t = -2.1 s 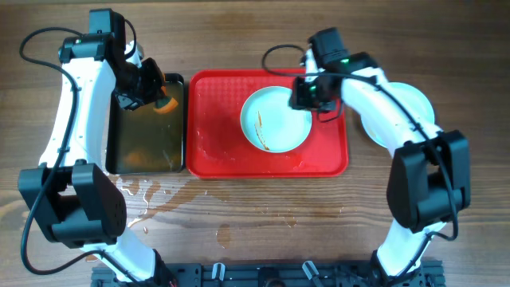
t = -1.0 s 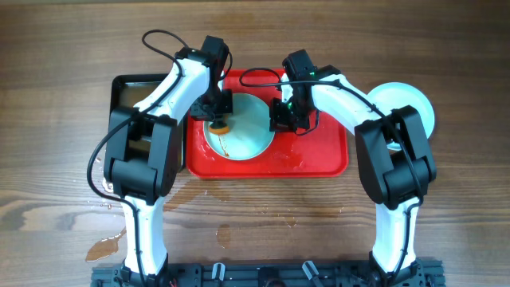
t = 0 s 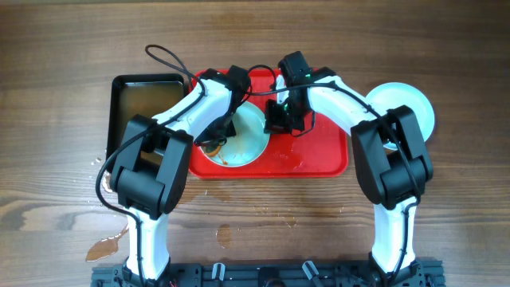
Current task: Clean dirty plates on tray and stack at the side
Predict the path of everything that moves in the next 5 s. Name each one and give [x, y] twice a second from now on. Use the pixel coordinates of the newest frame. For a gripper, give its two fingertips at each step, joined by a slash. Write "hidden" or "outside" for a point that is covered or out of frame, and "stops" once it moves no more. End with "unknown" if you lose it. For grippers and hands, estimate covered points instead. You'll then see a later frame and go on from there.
light blue plate: [234, 133] [237, 131] [237, 130] [236, 129] [237, 129] [237, 128] [236, 129] [238, 130] [262, 104] [289, 86] [246, 116]
orange and green sponge: [213, 146] [249, 147] [243, 142] [236, 141] [222, 150] [225, 141] [219, 135] [204, 146] [168, 118] [175, 115] [207, 117]
robot's left gripper: [206, 145]/[206, 145] [252, 145]/[252, 145] [216, 129]/[216, 129] [241, 128]/[241, 128] [224, 150]/[224, 150] [260, 133]/[260, 133] [210, 144]/[210, 144] [208, 146]/[208, 146] [165, 118]/[165, 118] [168, 116]/[168, 116] [216, 108]/[216, 108]
robot's right gripper: [266, 131]/[267, 131] [270, 130]/[270, 130] [270, 129]/[270, 129] [269, 130]/[269, 130] [269, 130]/[269, 130] [269, 130]/[269, 130] [268, 130]/[268, 130] [263, 126]/[270, 127] [305, 99]/[305, 99] [321, 87]/[321, 87] [274, 115]/[274, 115]

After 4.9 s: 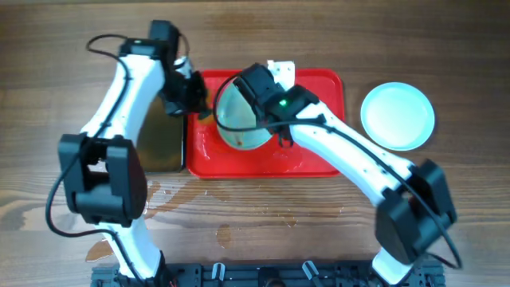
light blue plate: [247, 115] [240, 120] [238, 122] [237, 124] [233, 122] [232, 120] [292, 82] [294, 81] [394, 87] [396, 116] [397, 116]
orange and green sponge: [202, 111] [227, 141] [224, 141] [214, 129] [197, 105] [177, 108] [169, 110] [180, 110] [180, 110] [180, 112] [164, 124]
robot's left gripper: [203, 109]/[203, 109] [226, 141]/[226, 141] [208, 122]/[208, 122] [234, 140]/[234, 140] [201, 117]/[201, 117] [183, 94]/[184, 94] [158, 104]/[158, 103] [172, 102]/[172, 102] [173, 102]/[173, 102] [172, 105]/[172, 105] [160, 121]/[160, 120]
robot's right gripper: [281, 106]/[282, 106] [271, 123]/[271, 123] [269, 122]/[269, 122] [270, 124]/[270, 124] [265, 125]/[265, 125] [265, 120]/[265, 121] [323, 86]/[323, 86] [317, 82]/[318, 82] [432, 101]/[432, 101] [420, 122]/[431, 135] [366, 118]/[383, 127]

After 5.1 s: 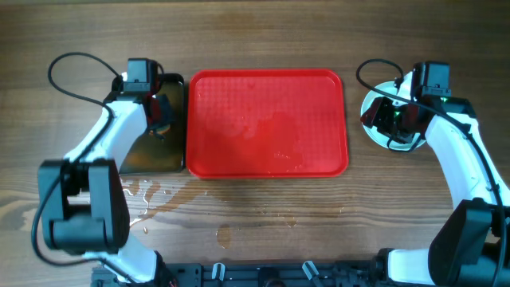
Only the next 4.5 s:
orange and green sponge: [161, 126] [151, 122] stops
robot's left gripper: [153, 119]/[158, 117] [116, 88]/[155, 72] [116, 88]/[155, 72] [117, 89]/[156, 72] [117, 89]/[156, 72] [105, 107]/[146, 91] [119, 150]/[162, 145] [124, 154]/[167, 151] stops
robot's right gripper: [363, 118]/[381, 127] [390, 76]/[414, 85] [409, 118]/[466, 114] [346, 149]/[389, 137] [340, 156]/[383, 141] stops

